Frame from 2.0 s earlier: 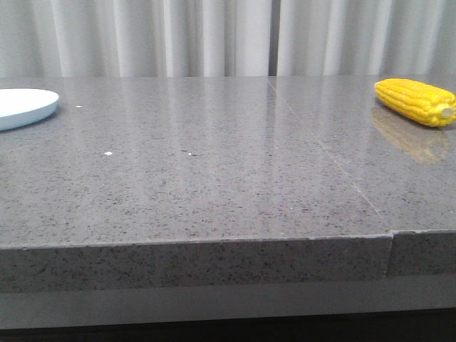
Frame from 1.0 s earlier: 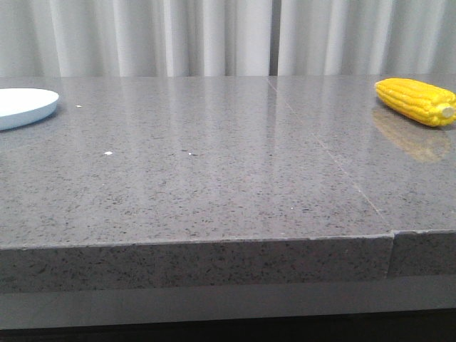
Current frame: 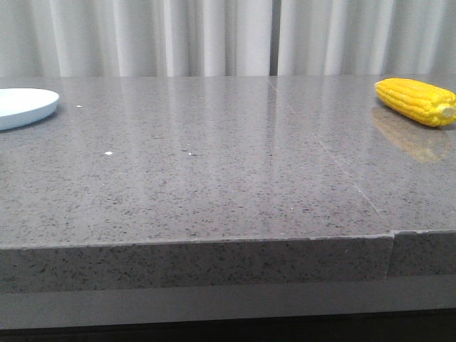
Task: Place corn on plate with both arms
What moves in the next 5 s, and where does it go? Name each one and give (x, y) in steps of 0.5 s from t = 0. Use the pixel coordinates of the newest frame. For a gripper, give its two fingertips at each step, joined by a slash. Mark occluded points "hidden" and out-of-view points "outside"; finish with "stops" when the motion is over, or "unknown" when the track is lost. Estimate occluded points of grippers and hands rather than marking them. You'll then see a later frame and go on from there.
light blue plate: (0, 109) (0, 109) (0, 109) (0, 109) (2, 109) (3, 109) (5, 109) (39, 78) (83, 51) (136, 82) (190, 112)
robot's left gripper: outside outside outside outside outside outside outside outside (28, 28)/(29, 28) (155, 94)/(156, 94) (150, 111)/(173, 103)

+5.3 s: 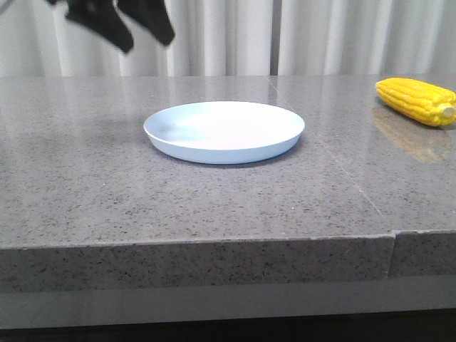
yellow corn cob: (417, 102) (417, 102) (417, 102) (417, 102) (417, 102) (417, 102) (417, 101) (405, 58) (310, 9) (263, 59) (238, 118)
robot's left gripper: (134, 31)/(164, 24) outside outside outside outside outside outside outside stops
robot's right gripper: outside outside outside outside outside (407, 55)/(455, 54) (391, 106)/(430, 104) (390, 69)/(421, 68) outside (231, 91)/(262, 90) (217, 105)/(261, 104)

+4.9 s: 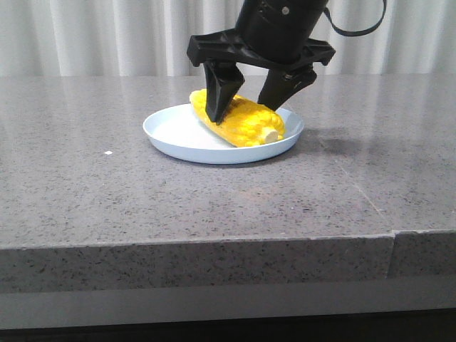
robot's right gripper: (218, 108)/(260, 107) outside outside outside outside outside outside outside outside outside outside

